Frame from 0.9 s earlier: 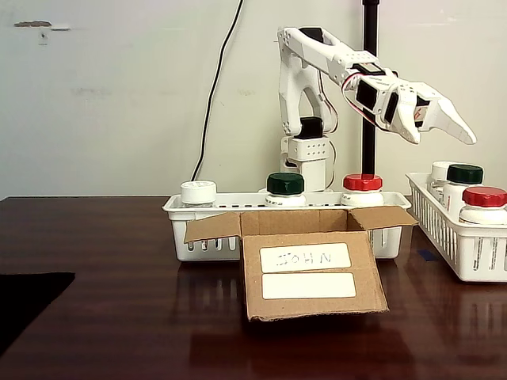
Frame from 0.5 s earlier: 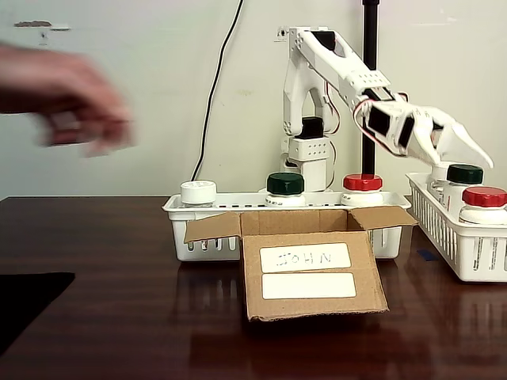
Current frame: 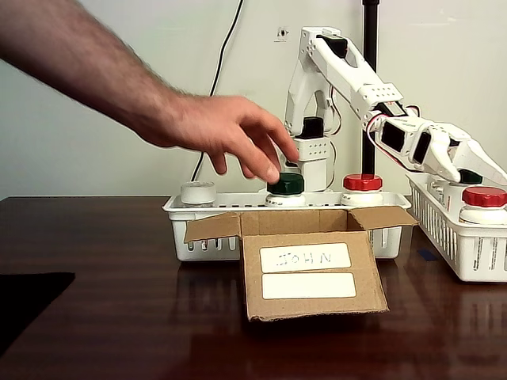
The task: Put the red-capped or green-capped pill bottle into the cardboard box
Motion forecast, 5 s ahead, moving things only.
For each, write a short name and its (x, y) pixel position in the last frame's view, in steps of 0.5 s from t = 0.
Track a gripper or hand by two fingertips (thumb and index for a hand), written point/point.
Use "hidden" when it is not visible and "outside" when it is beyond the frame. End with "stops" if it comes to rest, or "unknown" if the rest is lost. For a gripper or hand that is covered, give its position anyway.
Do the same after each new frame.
green-capped white pill bottle: (285, 215) (282, 208) (282, 211) (284, 236) (279, 236) (273, 235) (269, 235) (269, 235) (268, 236) (267, 236) (258, 232)
red-capped white pill bottle: (482, 232) (482, 232) (484, 232) (486, 233) (434, 193) (383, 154) (337, 144) (327, 204) (320, 236) (318, 237) (309, 233)
cardboard box labeled JOHN: (306, 260) (306, 260) (306, 260) (306, 260) (305, 259) (304, 259) (303, 259) (303, 259) (303, 259) (303, 259) (292, 255)
white robot gripper: (457, 180)/(505, 184) (463, 198)/(505, 194) (467, 208)/(505, 199) (477, 218)/(505, 203) (419, 179)/(459, 171) (362, 139)/(411, 139) (312, 129)/(368, 135) (299, 183)/(357, 188) (314, 182)/(361, 186) (331, 133)/(354, 136) (320, 130)/(327, 132)
human hand: (274, 179)/(295, 158) (276, 190)/(292, 165) (276, 198)/(292, 170) (276, 222)/(299, 192) outside outside outside outside outside outside (170, 193)/(156, 263)

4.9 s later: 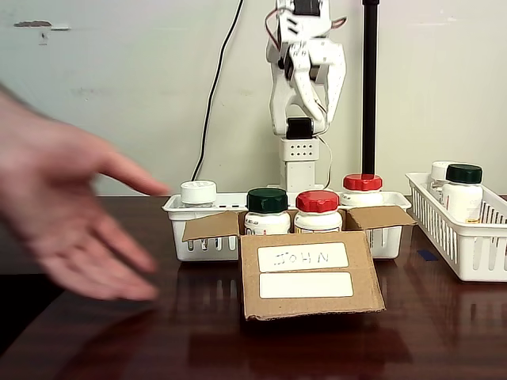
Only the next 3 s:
green-capped white pill bottle: (267, 236) (224, 217) hidden hidden hidden hidden hidden
red-capped white pill bottle: (318, 237) (275, 217) hidden hidden hidden hidden hidden
cardboard box labeled JOHN: (303, 259) (248, 239) hidden hidden hidden hidden hidden
white robot gripper: (322, 121)/(329, 123) (312, 166)/(321, 167) (319, 187)/(330, 187) (333, 198)/(344, 196) (331, 199)/(340, 198) stops
human hand: (169, 192)/(154, 268) (174, 197)/(161, 239) outside outside outside outside outside

